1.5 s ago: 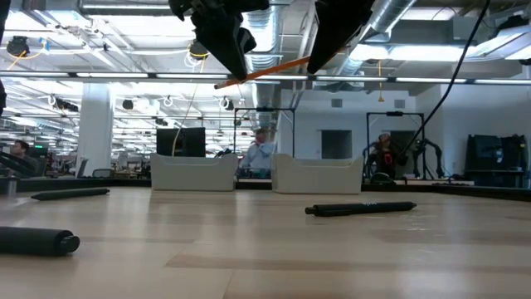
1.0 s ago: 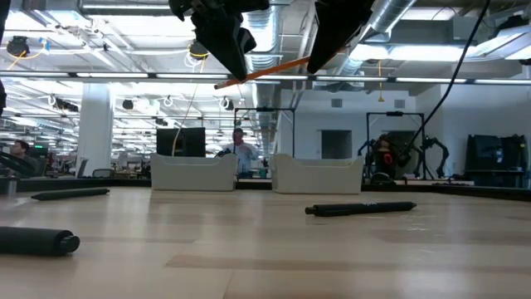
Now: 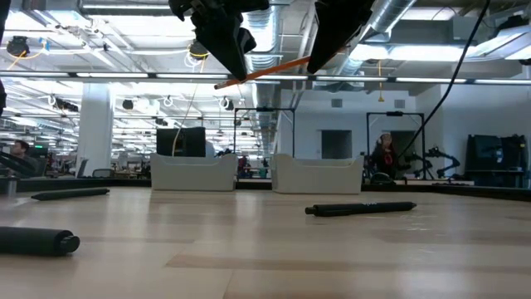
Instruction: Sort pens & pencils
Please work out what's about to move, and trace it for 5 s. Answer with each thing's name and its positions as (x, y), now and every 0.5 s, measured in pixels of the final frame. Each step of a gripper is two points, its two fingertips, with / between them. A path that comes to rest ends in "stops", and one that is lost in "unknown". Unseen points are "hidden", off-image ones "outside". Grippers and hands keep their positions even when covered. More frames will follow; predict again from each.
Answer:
orange pencil: (278, 68) (278, 68) (278, 68) (281, 71) (302, 98) (308, 130) (317, 144) (317, 147) (322, 163) hidden hidden
robot's left gripper: (242, 80)/(241, 79) (242, 80)/(241, 79) (245, 80)/(241, 77) (236, 59)/(233, 56) (227, 56)/(224, 52) (214, 62)/(210, 58) (217, 64)/(213, 60) stops
robot's right gripper: (312, 72)/(312, 73) (312, 72)/(312, 73) (312, 71)/(312, 72) (312, 76)/(313, 76) (322, 100)/(322, 99) (327, 129)/(328, 129) (323, 149)/(325, 148) (326, 152)/(328, 151) (330, 167)/(332, 166) (329, 176)/(331, 176) (331, 177)/(333, 176)

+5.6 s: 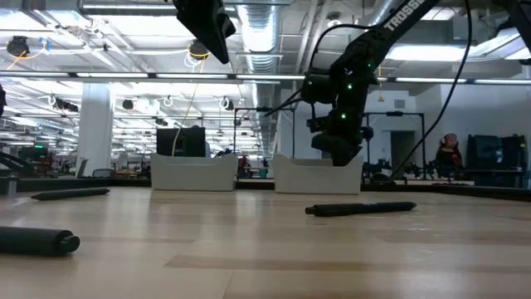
robot's left gripper: (224, 63)/(221, 59) (226, 62)/(222, 58) (227, 61)/(223, 58) (227, 62)/(223, 58) (227, 62)/(223, 59) (218, 61)/(216, 55) (169, 91)/(169, 89) (132, 122)/(133, 121) (109, 137)/(114, 138) (83, 164)/(98, 165) (81, 170)/(98, 172)
robot's right gripper: (338, 176)/(340, 175) (338, 176)/(340, 175) (337, 177)/(340, 175) (330, 163)/(336, 161) (319, 89)/(327, 92) (316, 32)/(323, 42) (311, 33)/(317, 45) (311, 39)/(317, 49) (302, 61)/(309, 70) stops

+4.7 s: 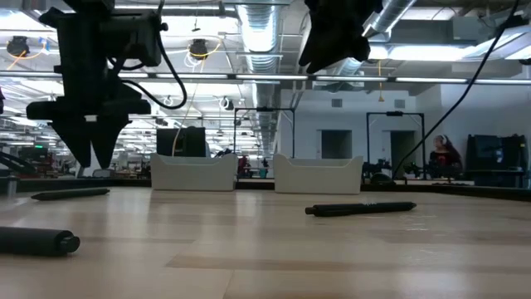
black pen: (71, 194) (71, 194) (71, 194) (71, 194) (71, 194) (71, 194) (74, 194) (74, 194) (74, 194) (74, 194) (90, 185)
robot's left gripper: (87, 165)/(103, 166) (80, 177)/(97, 182) (89, 190)/(105, 194) (88, 192)/(105, 196) (89, 193)/(106, 196) (87, 193)/(106, 196) (94, 195)/(104, 196) (99, 195)/(105, 196) (100, 195)/(105, 196) (100, 195)/(105, 196) (122, 184)/(126, 184)

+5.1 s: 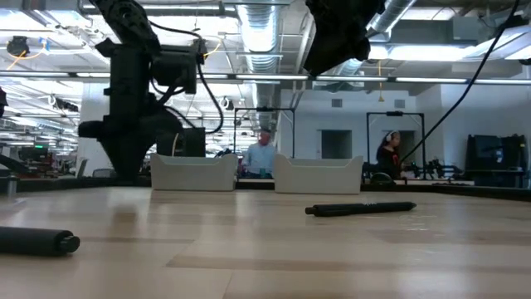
black pen: (94, 183) (144, 142) (181, 113) (186, 121) (190, 149) (192, 163) hidden hidden hidden hidden hidden
robot's left gripper: (125, 180)/(129, 181) (170, 139)/(172, 138) (195, 110)/(195, 110) (202, 115)/(202, 116) (205, 151)/(204, 152) (206, 162)/(205, 163) (208, 163)/(207, 165) (208, 162)/(206, 164) (207, 146)/(207, 148) (209, 84)/(211, 85) (215, 52)/(217, 47)

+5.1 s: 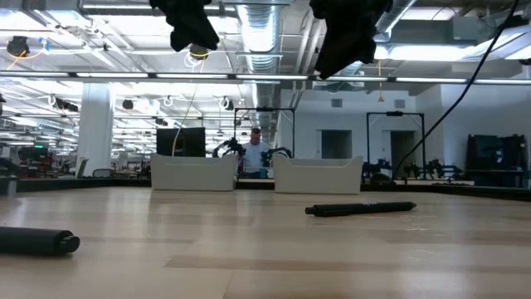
black pen: (360, 208) (360, 208) (360, 208) (360, 208) (360, 208) (360, 208) (360, 208) (359, 208) (355, 207) (347, 205) (339, 202)
robot's left gripper: (215, 48)/(217, 43) (208, 26)/(206, 17) (180, 76)/(176, 71) (171, 94)/(168, 89) (176, 91)/(172, 86) (177, 91)/(173, 86) (177, 91)/(174, 86) (177, 90)/(174, 85) (177, 90)/(174, 85) (178, 90)/(174, 85) (182, 91)/(179, 87)
robot's right gripper: (318, 71)/(322, 79) (332, 53)/(332, 67) (336, 52)/(335, 67) (341, 50)/(338, 71) (361, 85)/(349, 97) (398, 189)/(372, 189) (397, 209)/(371, 205) (391, 209)/(367, 205) (372, 206)/(361, 203) (374, 229)/(365, 225) (346, 208)/(342, 207)

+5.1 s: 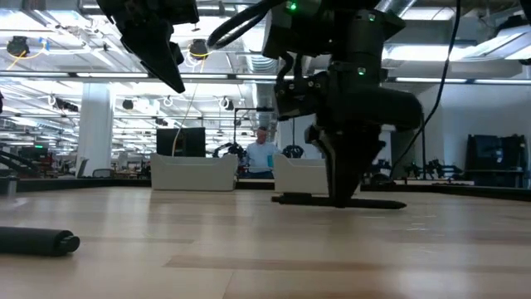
black pen: (338, 202) (308, 171) (260, 120) (236, 89) (229, 79) (223, 69) (219, 64) (215, 55) (211, 46) (207, 38) (202, 32)
robot's left gripper: (182, 91)/(179, 87) (183, 85)/(181, 82) (183, 57)/(184, 55) (179, 71)/(180, 72) (178, 81)/(181, 80) (178, 81)/(181, 80) (180, 77)/(184, 76) (193, 63)/(199, 60) (190, 34)/(196, 29) (188, 32)/(194, 21) (193, 28)/(199, 15)
robot's right gripper: (340, 206)/(337, 204) (315, 177)/(313, 177) (251, 115)/(252, 116) (231, 87)/(234, 88) (218, 65)/(221, 67) (218, 66)/(221, 67) (217, 65)/(221, 67) (210, 50)/(214, 53) (209, 46)/(213, 49) (203, 33)/(207, 35) (199, 28)/(203, 31)

